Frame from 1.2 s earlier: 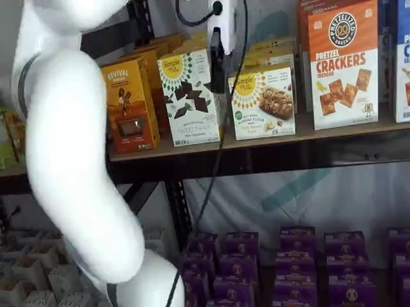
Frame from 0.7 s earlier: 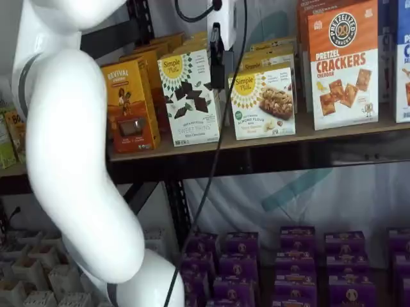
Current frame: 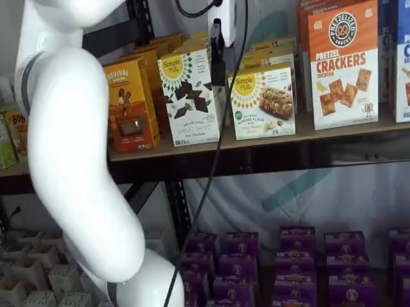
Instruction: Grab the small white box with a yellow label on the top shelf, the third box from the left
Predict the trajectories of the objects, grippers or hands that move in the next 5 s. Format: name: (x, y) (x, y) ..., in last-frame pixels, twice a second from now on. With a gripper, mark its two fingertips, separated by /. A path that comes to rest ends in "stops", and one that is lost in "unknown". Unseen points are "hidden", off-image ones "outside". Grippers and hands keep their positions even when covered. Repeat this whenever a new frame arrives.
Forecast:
gripper: (218, 84)/(227, 69) (220, 82)/(228, 67) (221, 79)/(229, 61) (231, 83)/(238, 62) (241, 87)/(247, 67) (245, 91)/(250, 74) (248, 93)/(252, 76) (249, 94)/(254, 78) (250, 95)/(255, 79) stops

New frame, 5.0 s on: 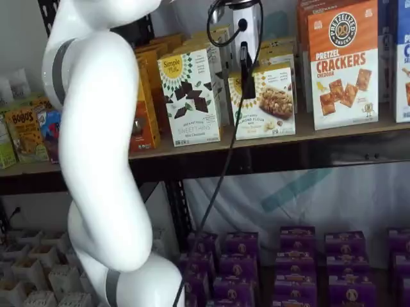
white and yellow almond flour bar box: (263, 103) (263, 103) (263, 103) (263, 103) (262, 103) (262, 103) (261, 103) (261, 103) (259, 103) (255, 103) (247, 104)
gripper: (249, 97)/(254, 81) (250, 97)/(254, 83) (251, 97)/(255, 85) (253, 96)/(256, 85) (253, 96)/(256, 85) (253, 96)/(255, 87) (254, 96)/(256, 89) (254, 96)/(256, 89) (252, 94)/(254, 88) (247, 94)/(250, 88) (238, 95)/(241, 88)

